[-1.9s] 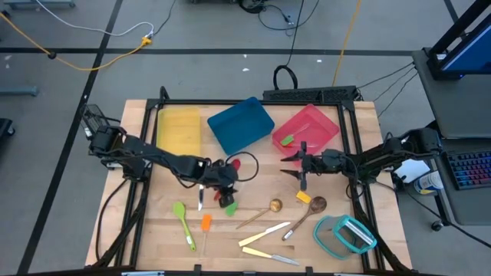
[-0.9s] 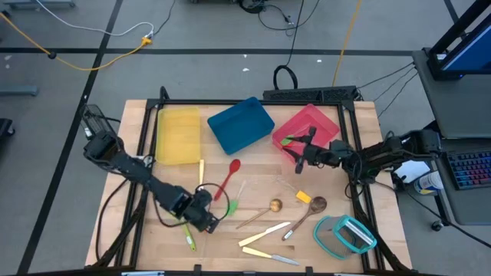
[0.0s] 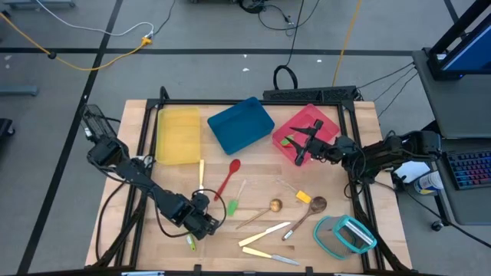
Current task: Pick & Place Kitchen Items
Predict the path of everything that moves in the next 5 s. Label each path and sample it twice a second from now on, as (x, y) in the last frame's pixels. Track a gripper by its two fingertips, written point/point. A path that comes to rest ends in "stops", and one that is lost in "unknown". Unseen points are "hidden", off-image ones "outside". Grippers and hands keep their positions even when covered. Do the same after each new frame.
robot's right gripper: (285, 136)/(289, 128) (285, 136)/(289, 128) (285, 136)/(289, 128) (285, 136)/(289, 128) (285, 136)/(289, 128) (285, 136)/(289, 128) (285, 136)/(289, 128) (283, 142)/(287, 133) (281, 149)/(283, 141) (281, 168)/(280, 159) (283, 181)/(280, 172)

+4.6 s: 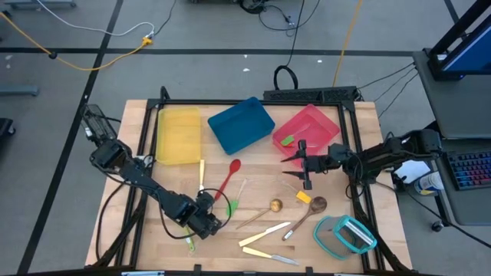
orange silicone brush: (205, 232) (205, 232) (205, 232) hidden hidden (276, 176) (274, 173) (278, 169) (279, 170) (278, 172) (280, 175)
robot's left gripper: (201, 216)/(207, 221) (205, 216)/(207, 218) (210, 216)/(210, 216) (249, 180)/(249, 181) (276, 168)/(276, 168) (283, 164)/(283, 165) (281, 161)/(281, 162) (286, 160)/(286, 160) (286, 161)/(286, 162) (284, 164)/(284, 164) (283, 171)/(283, 173)
robot's right gripper: (281, 171)/(280, 162) (283, 182)/(281, 173) (284, 187)/(281, 178) (282, 178)/(280, 170) (279, 178)/(278, 170) (273, 181)/(272, 173) (275, 168)/(277, 160) (281, 171)/(280, 162) (274, 179)/(272, 170) (272, 175)/(272, 175) (275, 178)/(275, 178)

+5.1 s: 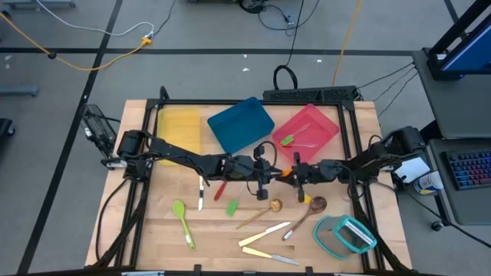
orange silicone brush: (281, 175) (295, 149) (303, 135) (307, 130) (302, 130) stops
robot's left gripper: (281, 171)/(281, 173) (266, 169)/(266, 171) (268, 170)/(268, 171) (268, 177)/(268, 179) (268, 183)/(269, 185) (267, 188)/(267, 190) (252, 177)/(252, 179) (244, 169)/(245, 171) stops
robot's right gripper: (275, 177)/(275, 177) (295, 135)/(295, 135) (304, 130)/(305, 130) (302, 133)/(305, 132) (295, 135)/(300, 133) (283, 156)/(284, 149) (289, 196)/(286, 186) (295, 193)/(294, 183) (302, 198)/(304, 189) (301, 199)/(302, 189) (302, 198)/(302, 192)

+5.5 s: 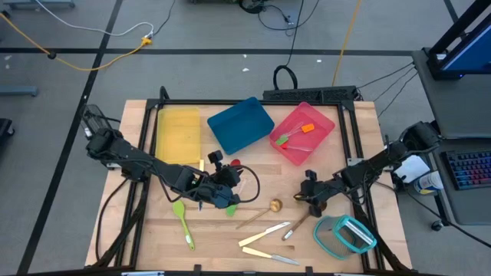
yellow silicone brush: (297, 195) (294, 168) (296, 148) (300, 142) stops
robot's left gripper: (242, 167)/(243, 169) (242, 167)/(243, 169) (230, 160)/(230, 162) (203, 147)/(204, 148) (199, 163)/(200, 165) (209, 172)/(210, 174) (227, 172)/(228, 175) (244, 181)/(247, 188) (235, 199)/(239, 204) (230, 199)/(234, 204) (227, 199)/(235, 207)
robot's right gripper: (296, 200)/(296, 199) (290, 172)/(290, 171) (298, 140)/(298, 139) (306, 144)/(307, 142) (304, 139)/(305, 136) (291, 138)/(294, 130) (283, 156)/(284, 146) (285, 170)/(285, 160) (289, 179)/(288, 170) stops

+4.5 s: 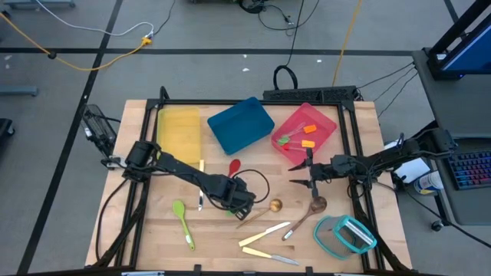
green spatula with clear handle: (236, 201) (236, 201) (236, 201) (235, 200) (235, 200) hidden (295, 171) stops
robot's left gripper: (230, 199)/(234, 204) (227, 199)/(235, 207) (226, 200)/(235, 208) (230, 201)/(234, 204) (236, 200)/(236, 201) (266, 184)/(266, 185) (286, 177)/(287, 178) stops

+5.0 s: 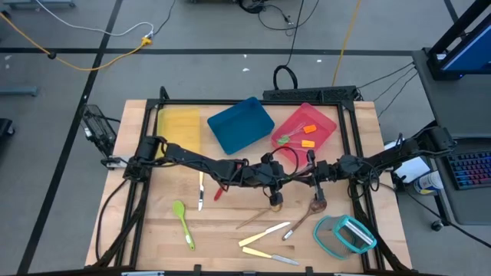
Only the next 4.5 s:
green spatula with clear handle: (294, 174) (293, 175) (288, 150) (298, 135) stops
robot's left gripper: (290, 176)/(290, 179) (264, 162)/(265, 165) (232, 143)/(233, 147) (217, 146)/(218, 149) (210, 145)/(212, 148) (210, 146)/(212, 149) (211, 153)/(213, 155) (209, 167)/(211, 169) (200, 178)/(202, 179) (197, 175)/(203, 180)
robot's right gripper: (292, 178)/(291, 177) (291, 176)/(291, 176) (285, 150)/(285, 149) (291, 134)/(291, 133) (301, 137)/(302, 136) (299, 135)/(302, 133) (298, 134)/(302, 130) stops

